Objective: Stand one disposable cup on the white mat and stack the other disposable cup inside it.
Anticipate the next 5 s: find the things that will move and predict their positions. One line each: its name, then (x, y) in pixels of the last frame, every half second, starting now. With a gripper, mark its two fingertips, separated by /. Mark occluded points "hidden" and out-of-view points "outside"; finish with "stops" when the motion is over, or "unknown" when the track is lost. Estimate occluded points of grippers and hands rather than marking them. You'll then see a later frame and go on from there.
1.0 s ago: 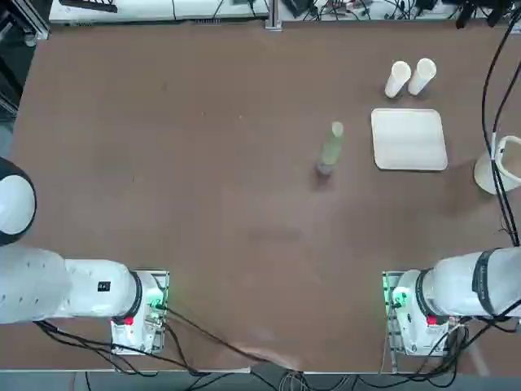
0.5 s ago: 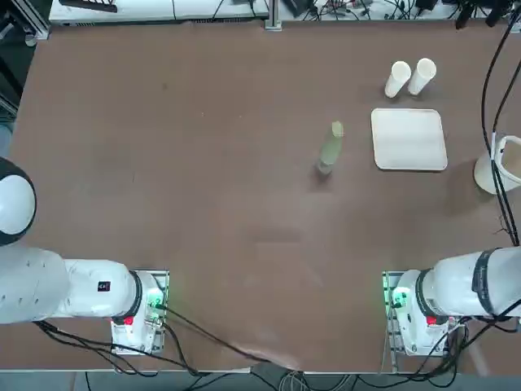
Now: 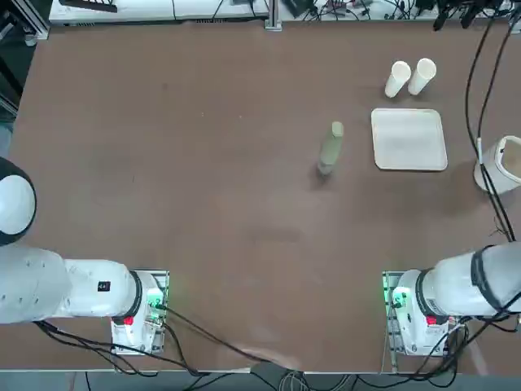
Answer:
white disposable cup: (398, 78) (398, 78) (398, 78) (398, 78) (397, 79) (399, 76) (407, 87) (409, 113) (404, 124) stops
right gripper: (436, 29)/(465, 27) (407, 52)/(429, 50) (383, 71)/(402, 68) (383, 77)/(401, 75) (384, 86)/(392, 80) (389, 78)/(394, 74) (396, 88)/(401, 84) (400, 113)/(405, 109) (395, 123)/(400, 119) (388, 116)/(408, 116) (403, 76)/(425, 75)

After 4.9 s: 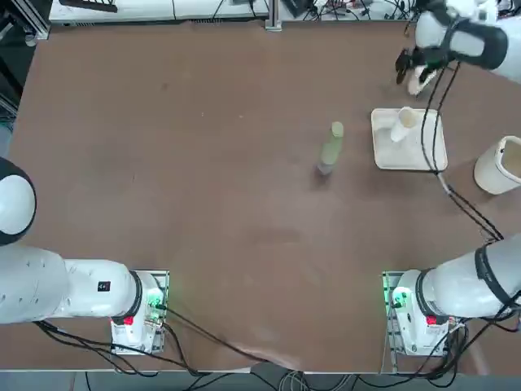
white disposable cup: (422, 76) (422, 76) (422, 76) (421, 76) (423, 76) (436, 72) (442, 76) (431, 91) (420, 106) (414, 112) (408, 118)
right gripper: (399, 83)/(422, 81) (414, 56)/(436, 54) (406, 71)/(427, 68) (408, 77)/(423, 74) (412, 79)/(421, 75) (425, 72)/(430, 68) (430, 74)/(435, 70) (419, 89)/(424, 85) (409, 103)/(414, 99) (406, 100)/(419, 96) (403, 96)/(424, 94)

